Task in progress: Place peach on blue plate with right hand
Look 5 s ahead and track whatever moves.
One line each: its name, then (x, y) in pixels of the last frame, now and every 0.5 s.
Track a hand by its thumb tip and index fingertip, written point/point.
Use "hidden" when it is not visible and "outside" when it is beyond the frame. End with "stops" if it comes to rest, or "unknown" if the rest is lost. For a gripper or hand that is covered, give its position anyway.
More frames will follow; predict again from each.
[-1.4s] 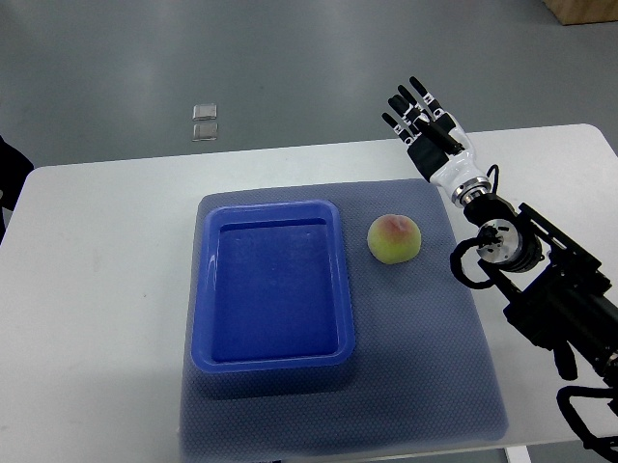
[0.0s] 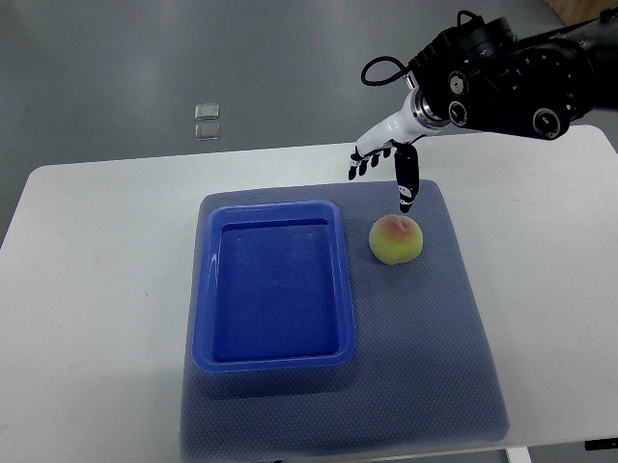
yellow-red peach: (395, 239) (396, 218) (398, 197) (398, 175) (340, 121) (307, 173) (285, 237) (278, 265) (279, 274) (276, 281) (276, 281)
black and white robot hand: (405, 209)/(351, 176) (408, 205)/(361, 170) (412, 202)/(371, 164) (416, 197)/(381, 157) (362, 149)/(315, 100) (325, 199)/(286, 151) (299, 260)/(267, 214) (293, 288)/(258, 245) (278, 278)/(234, 233) (298, 207)/(260, 153) (441, 99)/(429, 57)

